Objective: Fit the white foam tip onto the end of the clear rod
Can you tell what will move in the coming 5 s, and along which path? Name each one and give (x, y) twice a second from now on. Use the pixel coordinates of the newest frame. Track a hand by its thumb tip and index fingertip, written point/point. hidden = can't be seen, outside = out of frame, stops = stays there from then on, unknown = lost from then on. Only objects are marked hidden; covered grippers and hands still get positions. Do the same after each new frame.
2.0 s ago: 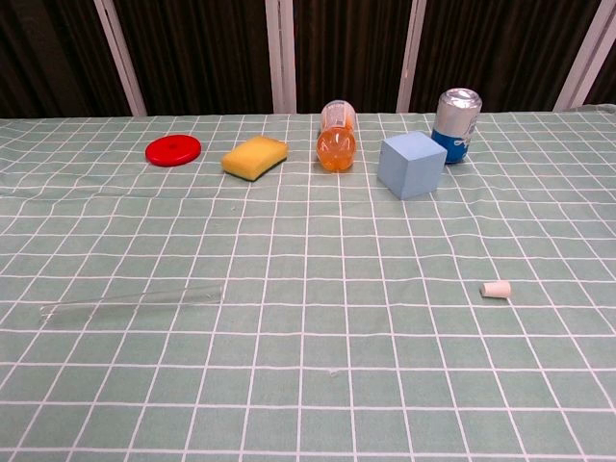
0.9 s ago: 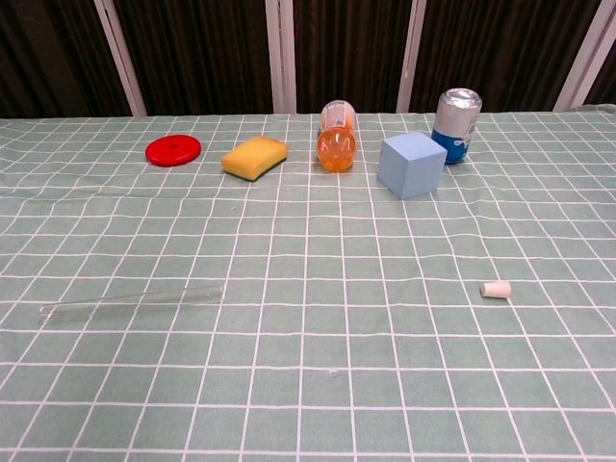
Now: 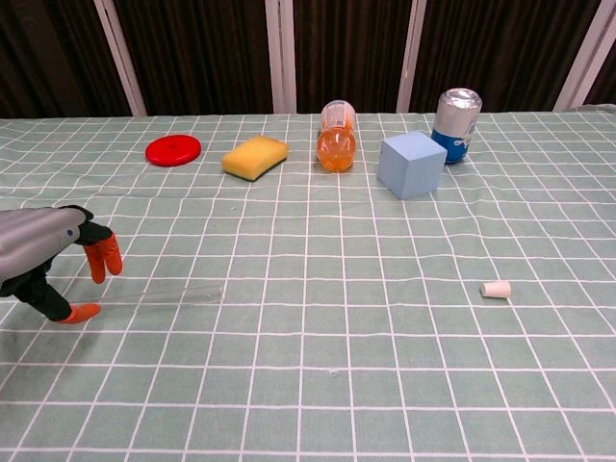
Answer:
clear glass tube: (132, 303) (132, 303) (132, 303) (128, 304) (128, 296) (141, 246) (155, 191) (157, 141) (149, 106) (142, 103) (143, 105)
left hand: (97, 309)/(99, 280) (100, 319)/(97, 297) (109, 317)/(101, 302) (106, 319)/(96, 304) (108, 312)/(96, 298) (122, 265)/(107, 253) (132, 213)/(124, 201) (132, 167)/(127, 157) (119, 135)/(115, 126) stops
right hand: outside outside outside outside outside outside outside outside (538, 300)/(518, 251) (505, 301)/(497, 270) (504, 299)/(500, 276)

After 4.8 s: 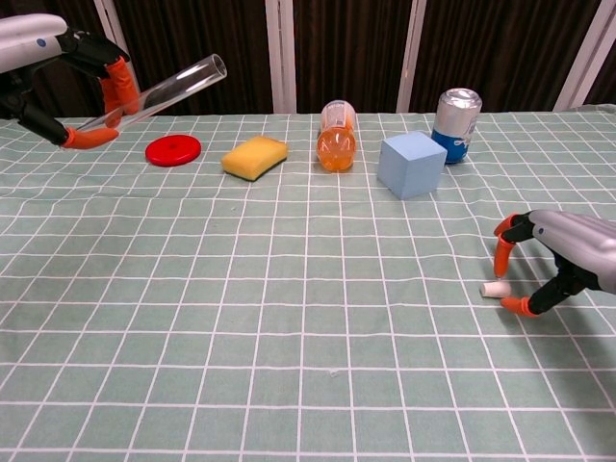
clear glass tube: (144, 105) (142, 105) (139, 106) (154, 107) (235, 133) (284, 145) (300, 146) (310, 148) (320, 151) (331, 153) (339, 154)
white foam tip: (496, 289) (496, 289) (496, 289) (497, 262) (515, 152) (478, 80) (445, 87) (439, 87) (436, 90) (433, 95) (431, 100)
left hand: (115, 134)/(112, 125) (114, 134)/(109, 125) (111, 134)/(106, 126) (125, 138)/(122, 130) (206, 162)/(202, 153) (256, 173)/(250, 166) (274, 173)/(268, 167) (285, 175)/(277, 169) (296, 179)/(287, 173) (307, 181)/(298, 175) (316, 183)/(306, 177)
right hand: (503, 301)/(500, 274) (505, 296)/(502, 278) (503, 297)/(501, 279) (503, 271)/(502, 252) (523, 162)/(521, 142) (487, 90)/(484, 68) (455, 95)/(448, 72) (450, 96)/(443, 73) (448, 99)/(440, 76) (444, 105)/(436, 81) (443, 110)/(435, 86)

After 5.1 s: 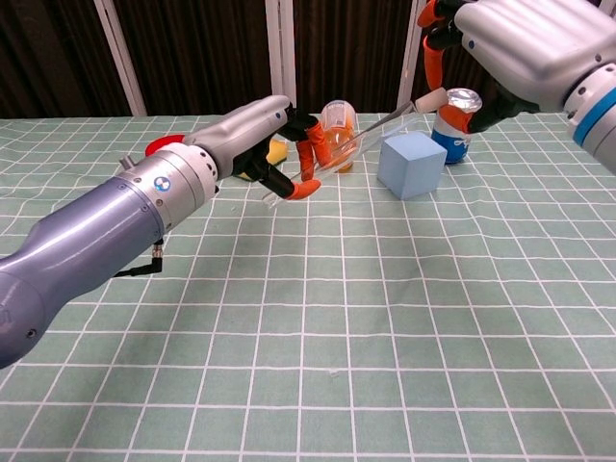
clear glass tube: (341, 155) (344, 156) (346, 160) (348, 162) (348, 163) (347, 163) (340, 166) (311, 183) (294, 196) (281, 213) (260, 230)
white foam tip: (431, 101) (430, 104) (429, 107) (428, 110) (425, 112) (423, 112) (415, 134) (380, 224) (367, 235) (358, 251) (337, 261)
left hand: (318, 184)/(307, 178) (321, 184)/(310, 179) (325, 188)/(315, 183) (327, 190)/(317, 185) (331, 192)/(319, 187) (331, 192)/(319, 187) (322, 187)/(311, 182) (289, 180)/(282, 175) (275, 193)/(269, 188) (264, 212)/(259, 207) (241, 230)/(235, 225)
right hand: (443, 111)/(435, 87) (440, 115)/(433, 90) (440, 116)/(432, 92) (439, 119)/(432, 95) (437, 120)/(429, 96) (435, 122)/(425, 98) (442, 123)/(423, 80) (467, 115)/(430, 10) (492, 117)/(458, 13) (509, 115)/(477, 12) (507, 118)/(476, 15)

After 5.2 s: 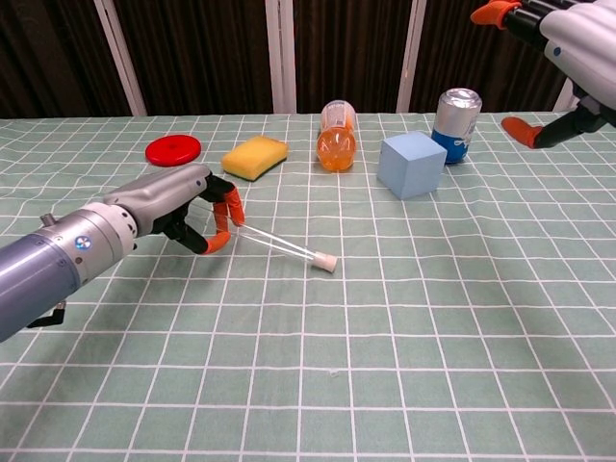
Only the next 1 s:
clear glass tube: (249, 237) (222, 248) (199, 276)
white foam tip: (324, 262) (305, 273) (286, 304)
left hand: (227, 236)/(222, 232) (211, 246)/(208, 243) (169, 270)/(194, 209)
right hand: (503, 121)/(473, 18) (503, 121)/(474, 14) (511, 120)/(481, 8)

